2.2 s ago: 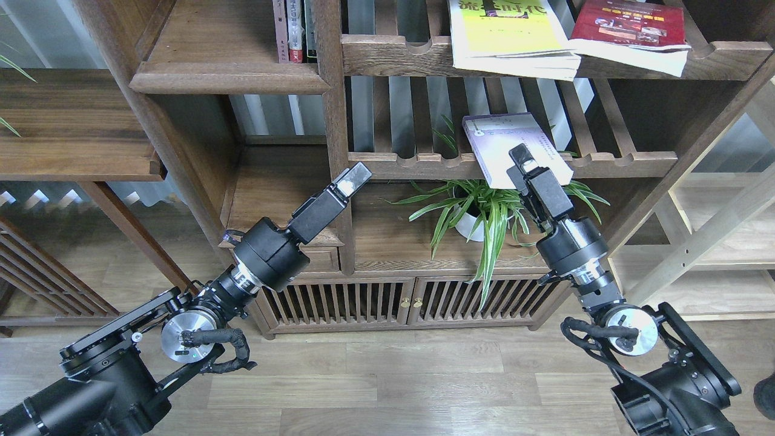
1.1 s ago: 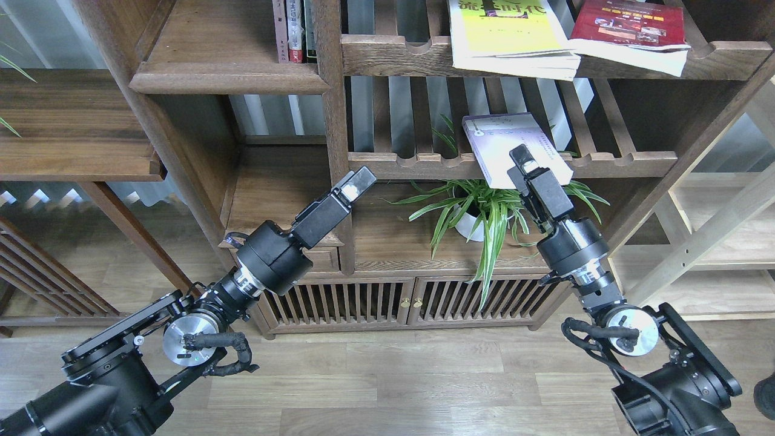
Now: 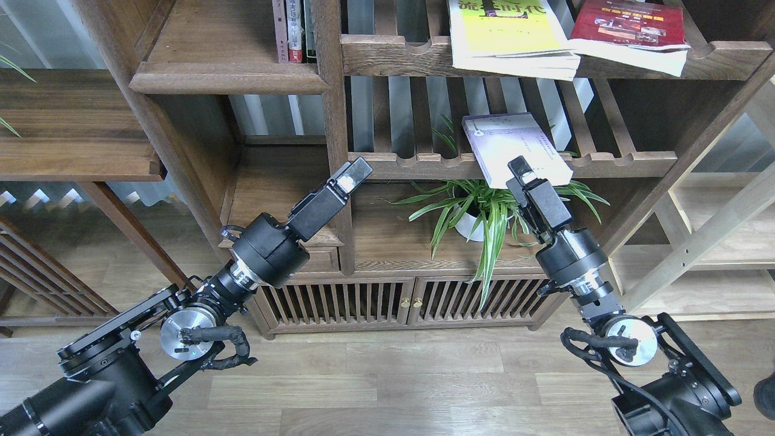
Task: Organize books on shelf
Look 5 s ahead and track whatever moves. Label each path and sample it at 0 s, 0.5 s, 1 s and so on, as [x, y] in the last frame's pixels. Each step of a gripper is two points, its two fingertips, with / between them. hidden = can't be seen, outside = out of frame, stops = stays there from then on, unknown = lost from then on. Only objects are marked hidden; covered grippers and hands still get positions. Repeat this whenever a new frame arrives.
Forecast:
robot's left gripper: [344, 137]/[391, 192] [338, 134]/[386, 188] [341, 139]/[387, 194] [358, 153]/[398, 210] [357, 158]/[397, 214] [355, 162]/[394, 218] [354, 162]/[393, 218] stops
robot's right gripper: [540, 153]/[488, 182] [557, 169]/[504, 189] [551, 189]/[504, 203] [534, 181]/[492, 189] [538, 175]/[502, 180] [533, 173]/[505, 177] [537, 173]/[509, 176] [530, 171]/[507, 174] [533, 173]/[509, 176] [530, 164]/[514, 166] [524, 158]/[521, 158]

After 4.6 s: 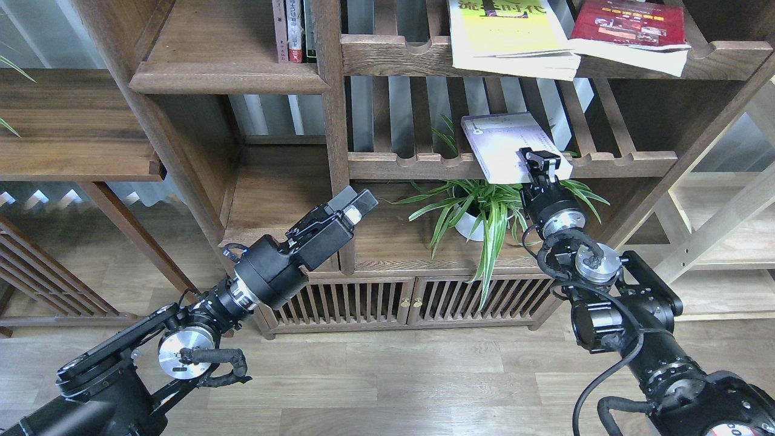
pale lavender book: [517, 149] [517, 142] [516, 136] [506, 134] [453, 169] [410, 199] [388, 216] [379, 225] [373, 227] [368, 230] [366, 228]
robot's left gripper: [349, 164]/[390, 219] [347, 162]/[388, 217] [330, 163]/[374, 212] [324, 171]/[370, 215] [344, 183]/[386, 228] [345, 195]/[384, 238] [345, 196]/[384, 238] [343, 196]/[378, 235] [351, 204]/[376, 232] [361, 208]/[377, 227] [369, 218]/[371, 220]
robot's right gripper: [526, 164]/[515, 165] [526, 156]/[523, 156] [528, 152]/[525, 152] [513, 154]/[510, 154] [456, 201]/[453, 202] [418, 223]/[414, 224] [406, 234]/[402, 236] [396, 243]/[391, 246] [389, 247]/[385, 250] [388, 247]/[383, 250] [384, 247]/[378, 251]

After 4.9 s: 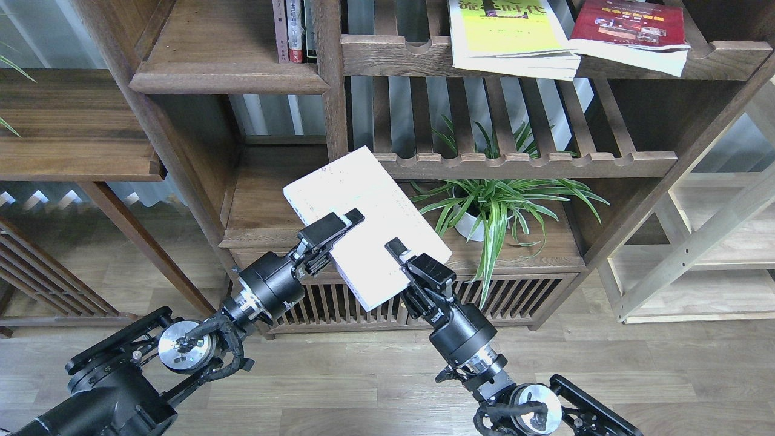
pale lavender book: [366, 228] [367, 229] [359, 228] [325, 210] [265, 161] [196, 96] [136, 39] [126, 19] [137, 5] [148, 1] [159, 0]
robot's left gripper: [368, 216]/[371, 220] [372, 221]/[373, 221] [365, 220]/[366, 220] [325, 210]/[325, 211] [289, 155]/[289, 155] [206, 63]/[206, 63] [146, 18]/[146, 18] outside outside outside outside
robot's right gripper: [384, 247]/[379, 250] [390, 242]/[366, 258] [397, 236]/[360, 259] [437, 221]/[395, 242] [450, 225]/[408, 246] [447, 237]/[407, 262] [439, 245]/[401, 273] [436, 240]/[397, 268] [418, 237]/[379, 267] [414, 237]/[376, 268] [409, 236]/[372, 269]

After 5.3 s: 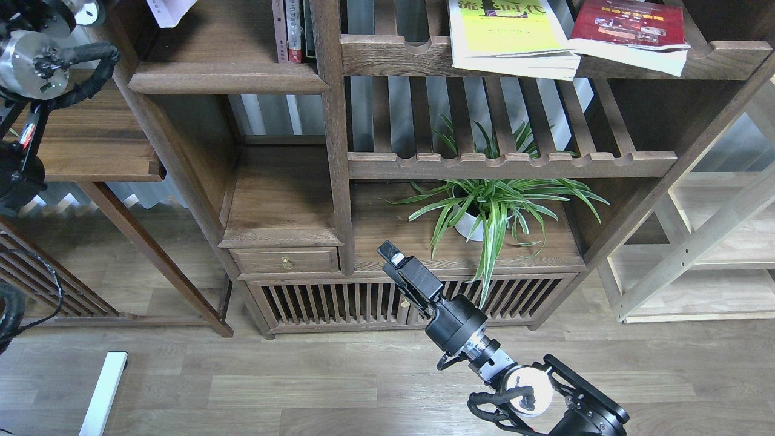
pale lavender book: [170, 0] [195, 0] [214, 0] [225, 0] [232, 0] [242, 2] [243, 7] [242, 11] stops
robot's right gripper: [403, 237]/[366, 271] [398, 238]/[361, 273] [391, 242]/[355, 278] [385, 247]/[349, 284] [381, 249]/[345, 287] [380, 250]/[344, 289] [380, 250]/[344, 289] [376, 254]/[340, 293] [375, 255]/[339, 294] [371, 259]/[336, 299] [370, 261]/[336, 301]

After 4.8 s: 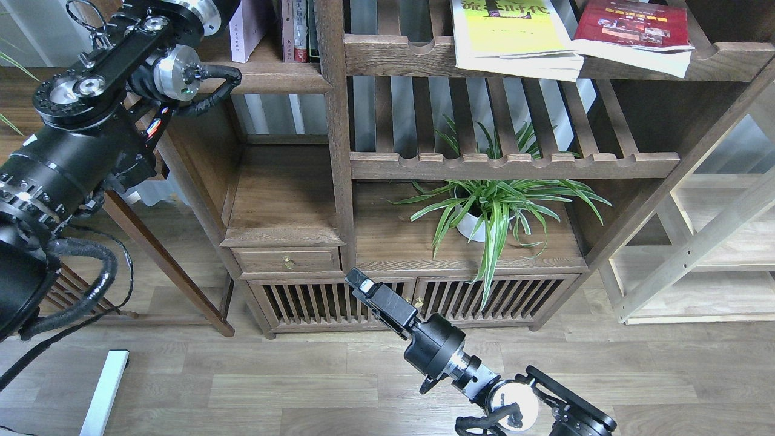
pale lavender book: [248, 13] [245, 13] [240, 13] [216, 12] [202, 16] stops
robot's left gripper: outside outside outside outside outside outside outside [132, 37]/[213, 92] [176, 103]/[243, 151] [198, 119]/[261, 168] [198, 119]/[260, 168]
robot's right gripper: [371, 259]/[336, 299] [368, 264]/[334, 305] [367, 271]/[333, 313] [366, 276]/[333, 318] [367, 280]/[334, 322] [371, 274]/[337, 316] [371, 249]/[333, 291] [406, 162]/[362, 199] [448, 86]/[399, 114] [482, 62]/[433, 81] [511, 61]/[465, 73]

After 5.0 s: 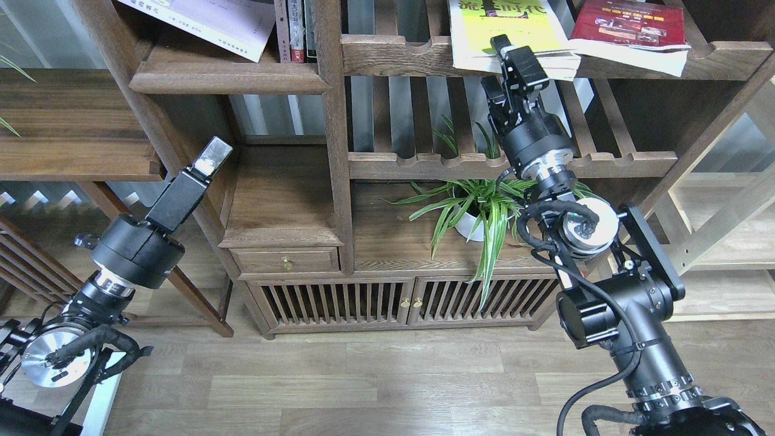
yellow-green book: [510, 27] [510, 27] [511, 24] [510, 19] [519, 4] [519, 6] [464, 45] [443, 89] [424, 116] [393, 148] [363, 179]
robot's left gripper: [198, 119]/[260, 168] [197, 119]/[260, 169] [197, 121]/[259, 170] [196, 123]/[258, 172] [194, 126]/[256, 174] [209, 135]/[270, 177] [237, 122]/[293, 165] [262, 118]/[315, 163] [276, 132]/[325, 172] [298, 153]/[344, 188] [295, 155]/[342, 190]
robot's right gripper: [512, 60]/[466, 73] [514, 43]/[470, 55] [516, 44]/[485, 51] [507, 42]/[496, 44] [513, 21]/[510, 22] [506, 27]/[504, 27] [458, 65]/[457, 65] [435, 124]/[434, 124] [421, 147]/[420, 147] [385, 185]/[385, 185] [362, 211]/[361, 212]

